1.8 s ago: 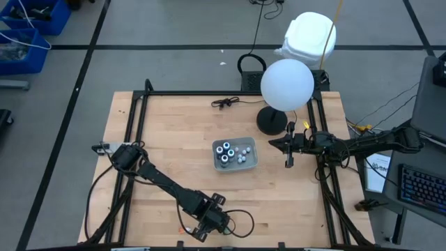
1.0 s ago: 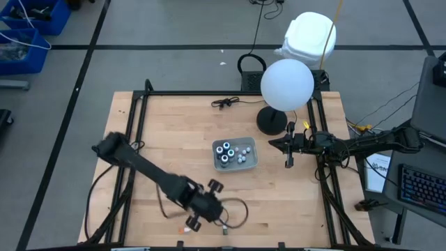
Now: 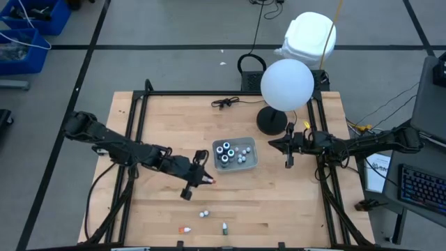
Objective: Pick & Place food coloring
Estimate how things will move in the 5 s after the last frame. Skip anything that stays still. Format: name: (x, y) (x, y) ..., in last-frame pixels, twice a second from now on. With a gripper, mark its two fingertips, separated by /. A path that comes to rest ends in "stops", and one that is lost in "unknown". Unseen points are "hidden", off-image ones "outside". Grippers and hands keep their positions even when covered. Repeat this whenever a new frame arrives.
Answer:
red food coloring bottle: (208, 180) (221, 153) hidden hidden hidden hidden hidden hidden hidden (246, 154) (246, 154)
robot's left gripper: (214, 180)/(213, 183) (225, 152)/(225, 155) (247, 148)/(247, 151) (253, 153)/(253, 155) (251, 153)/(251, 156) (250, 152)/(250, 155) (250, 152)/(250, 155) (250, 151)/(250, 156) (242, 153)/(240, 158) (192, 144)/(192, 144) (183, 152)/(183, 152)

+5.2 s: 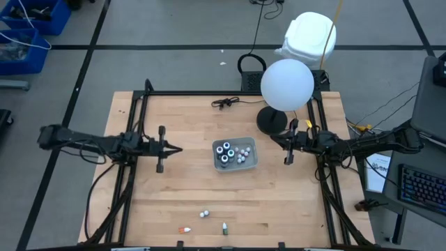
robot's right gripper: (270, 138)/(270, 138) (270, 138)/(270, 138) (271, 135)/(271, 135) (262, 135)/(262, 135) (227, 175)/(227, 175) (200, 208)/(199, 201) (200, 216)/(199, 206) (204, 217)/(203, 208) (205, 219)/(204, 210) stops

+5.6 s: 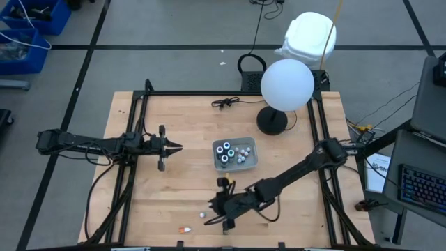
dark food coloring bottle: (212, 205) (229, 187) (247, 169) (264, 151) (256, 146) (249, 144) (245, 144) stops
robot's left gripper: (183, 146)/(183, 148) (183, 146)/(183, 149) (183, 145)/(183, 147) (182, 138)/(182, 141) (180, 133)/(181, 136) stops
robot's right gripper: (208, 205)/(208, 203) (232, 182)/(232, 180) (261, 158)/(262, 156) (262, 150)/(262, 147) (254, 144)/(254, 142) (241, 143)/(241, 141) stops

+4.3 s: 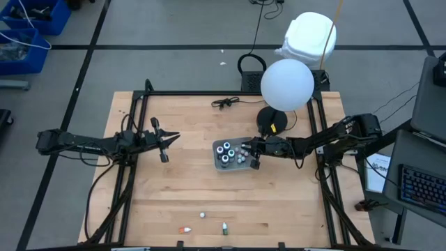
robot's left gripper: (180, 132)/(181, 135) (180, 132)/(181, 135) (180, 132)/(181, 135) (180, 132)/(181, 135) (180, 133)/(181, 135) (181, 133)/(181, 135) (180, 132)/(181, 135) (183, 138)/(183, 139) (197, 171)/(197, 171) (206, 203)/(206, 205) (205, 216)/(204, 222)
robot's right gripper: (240, 145)/(241, 143) (240, 145)/(241, 142) (240, 145)/(241, 141) (240, 145)/(241, 140) (239, 142)/(241, 137) (267, 127)/(267, 127) (275, 134)/(275, 134) stops

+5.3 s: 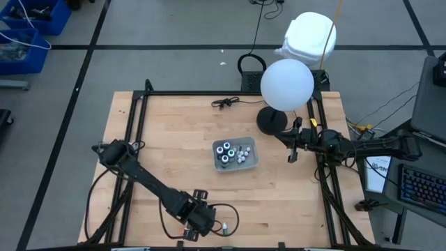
white-capped food coloring bottle: hidden hidden hidden hidden hidden (187, 170) (191, 158) (206, 148) hidden hidden hidden
robot's left gripper: (205, 213)/(203, 223) (206, 211)/(204, 222) (205, 207)/(203, 218) (206, 210)/(204, 217) (204, 215)/(204, 218) (195, 177)/(194, 180) (192, 157)/(192, 160) (205, 141)/(205, 144) (240, 147)/(239, 150) (251, 148)/(251, 151) (251, 153)/(251, 156)

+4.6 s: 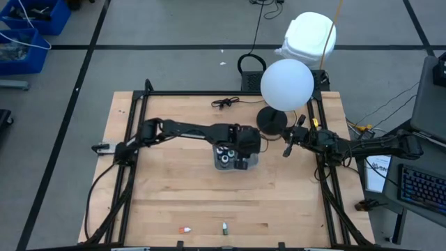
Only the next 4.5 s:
robot's left gripper: (252, 149)/(251, 152) (252, 153)/(252, 156) (252, 154)/(251, 157) (251, 153)/(251, 157) (254, 151)/(252, 158) (214, 137)/(214, 143) (169, 158)/(169, 158) (165, 150)/(165, 150) (169, 164)/(169, 164) (175, 163)/(175, 163)

